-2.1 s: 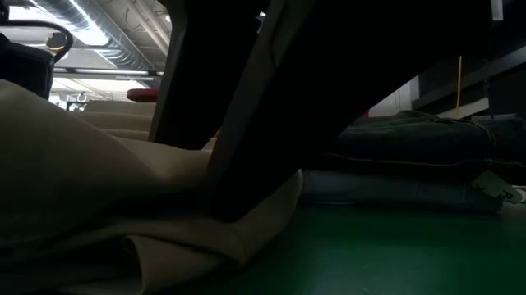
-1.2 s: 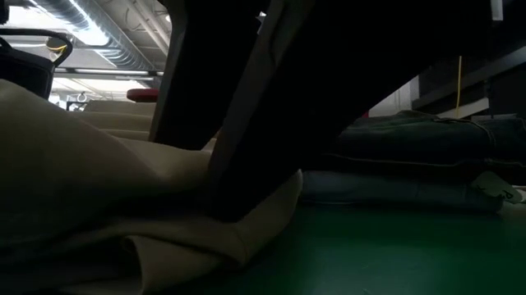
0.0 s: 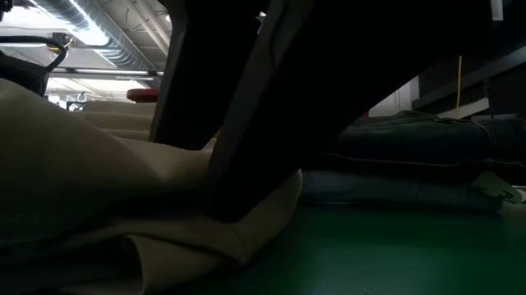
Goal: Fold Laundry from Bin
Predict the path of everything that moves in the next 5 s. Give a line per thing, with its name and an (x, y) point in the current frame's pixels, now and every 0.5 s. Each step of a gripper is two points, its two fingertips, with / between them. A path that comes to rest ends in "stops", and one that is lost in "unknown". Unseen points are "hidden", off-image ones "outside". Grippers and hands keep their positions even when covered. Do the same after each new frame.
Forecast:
khaki pants: (123, 188) (123, 188) (123, 188) (113, 193) (109, 192) (110, 187) stops
left gripper: (21, 193)/(7, 197) (29, 195)/(12, 199) (29, 193)/(12, 197) (22, 196)/(7, 200) (17, 194)/(4, 198) (15, 175)/(3, 179) (13, 165)/(2, 169) (12, 169)/(2, 173) (12, 174)/(2, 180) (12, 178)/(2, 185) (15, 180)/(5, 195)
right gripper: (171, 157)/(222, 219) (171, 157)/(222, 219) (171, 157)/(222, 220) (169, 154)/(215, 217) (170, 154)/(217, 217) (181, 43)/(218, 62) outside outside outside (256, 29)/(265, 23) (270, 60)/(277, 57)

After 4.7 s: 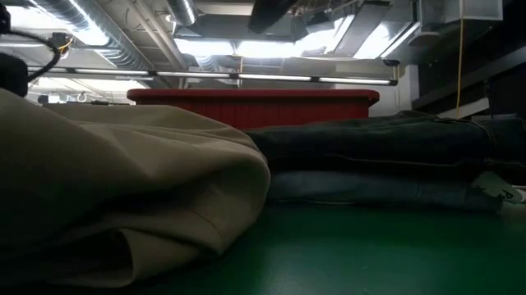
khaki pants: (111, 185) (111, 185) (112, 185) (113, 185) (113, 185) (113, 185) (113, 185) (109, 184) (104, 182) (101, 157) (98, 127)
left gripper: (12, 179)/(2, 187) (16, 181)/(7, 198) (18, 178)/(11, 202) (19, 173)/(13, 203) (21, 168)/(16, 205) (21, 168)/(16, 205) (21, 168)/(16, 205) (22, 172)/(18, 204) (24, 175)/(20, 203) (38, 151)/(34, 174) (54, 120)/(50, 138)
right gripper: (256, 29)/(265, 23) (277, 75)/(284, 73) (323, 72)/(335, 80) (375, 56)/(393, 75) (427, 41)/(452, 70) (370, 77)/(388, 113) (313, 113)/(325, 156) (271, 127)/(287, 171) (229, 141)/(250, 187) (206, 116)/(225, 154) (189, 82)/(203, 108)

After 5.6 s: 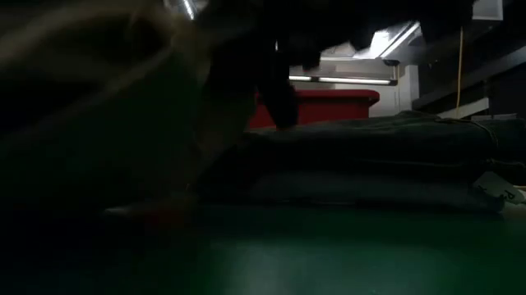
khaki pants: (95, 90) (139, 77) (184, 64) (262, 67) (309, 75) (329, 84) (329, 86) (331, 91) (333, 94) (329, 99) (318, 111)
left gripper: (74, 82)/(70, 94) (117, 69)/(113, 79) (160, 56)/(156, 64) (229, 75)/(224, 82) (265, 96)/(259, 102) (275, 111)/(267, 117) (272, 116)/(254, 122) (269, 106)/(237, 117) (264, 84)/(228, 98) (261, 65)/(230, 76) (261, 71)/(230, 76)
right gripper: (168, 41)/(177, 53) (217, 22)/(225, 34) (266, 4)/(274, 14) (341, 3)/(349, 13) (382, 14)/(391, 24) (394, 30)/(404, 41) (401, 34)/(417, 56) (413, 33)/(438, 70) (432, 31)/(460, 78) (434, 35)/(456, 72) (400, 50)/(413, 58)

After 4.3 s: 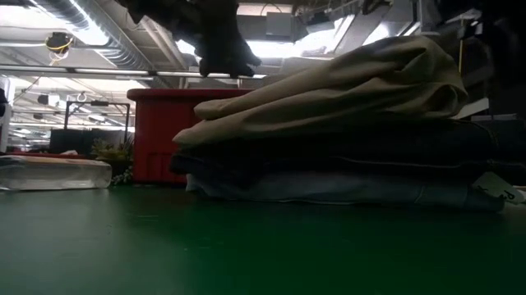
khaki pants: (333, 94) (323, 106) (320, 109) (326, 105) (327, 107) (327, 107) (326, 103) stops
left gripper: (261, 62)/(230, 76) (261, 68)/(230, 76) (274, 83)/(244, 88) (292, 104)/(267, 112) (287, 113)/(265, 120) (275, 115)/(253, 120) (281, 116)/(258, 123) (276, 114)/(255, 121) (289, 113)/(267, 120) (278, 123)/(257, 129) (277, 122)/(256, 128)
right gripper: (448, 29)/(473, 78) (414, 44)/(430, 64) (403, 53)/(420, 63) (421, 58)/(444, 77) (421, 74)/(440, 88) (415, 94)/(431, 102) (411, 98)/(427, 106) (404, 84)/(421, 92) (379, 82)/(396, 90) (382, 106)/(399, 114) (380, 96)/(396, 104)

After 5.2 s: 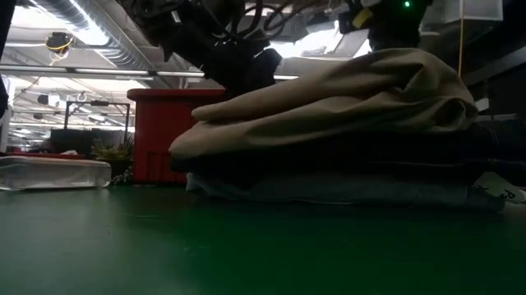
khaki pants: (330, 106) (330, 106) (330, 107) (330, 107) (330, 113) (327, 132) (327, 128) stops
left gripper: (275, 119)/(255, 125) (282, 91)/(267, 101) (289, 64)/(278, 76) (296, 36)/(290, 52) (275, 61)/(268, 69) (270, 133)/(259, 139) (277, 109)/(268, 116) (266, 59)/(259, 65) (216, 18)/(208, 25) (174, 60)/(166, 67) (167, 86)/(162, 92)
right gripper: (378, 86)/(394, 94) (372, 68)/(385, 72) (365, 51)/(376, 49) (358, 33)/(367, 26) (372, 69)/(386, 75) (385, 95)/(402, 106) (379, 47)/(394, 50) (374, 15)/(388, 12) outside (485, 11)/(495, 10) (490, 78)/(504, 90)

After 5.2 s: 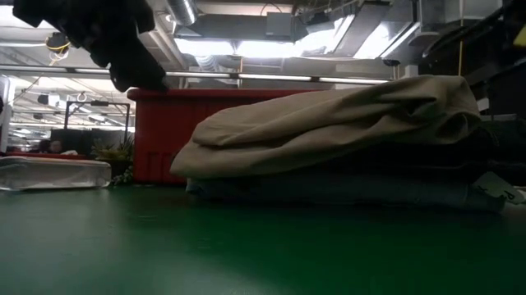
khaki pants: (327, 125) (326, 125) (306, 119) (287, 113) (288, 117) (282, 119) (278, 116) (278, 117) (284, 119) (289, 109) (275, 90)
dark blue jeans: (358, 152) (356, 151) (335, 147) (316, 144) (315, 146) (309, 147) (305, 145) (305, 145) (310, 147) (315, 145) (308, 139)
light blue jeans: (345, 188) (345, 188) (329, 187) (314, 185) (311, 186) (306, 187) (302, 185) (302, 185) (304, 188) (304, 190) (288, 193)
left gripper: (168, 86)/(163, 92) (169, 86)/(163, 92) (169, 86)/(164, 92) (169, 86)/(164, 92) (169, 86)/(164, 92) (170, 87)/(164, 94) (167, 103)/(158, 111) (165, 148)/(152, 153) (172, 170)/(161, 176) (160, 170)/(147, 176) (136, 168)/(122, 174)
right gripper: (493, 115)/(510, 135) (474, 138)/(490, 170) (437, 136)/(451, 169) (407, 132)/(423, 165) (407, 139)/(423, 176) (398, 147)/(414, 184) (393, 143)/(409, 180) (393, 144)/(410, 181) (403, 149)/(419, 185) (432, 149)/(450, 186) (468, 143)/(489, 184)

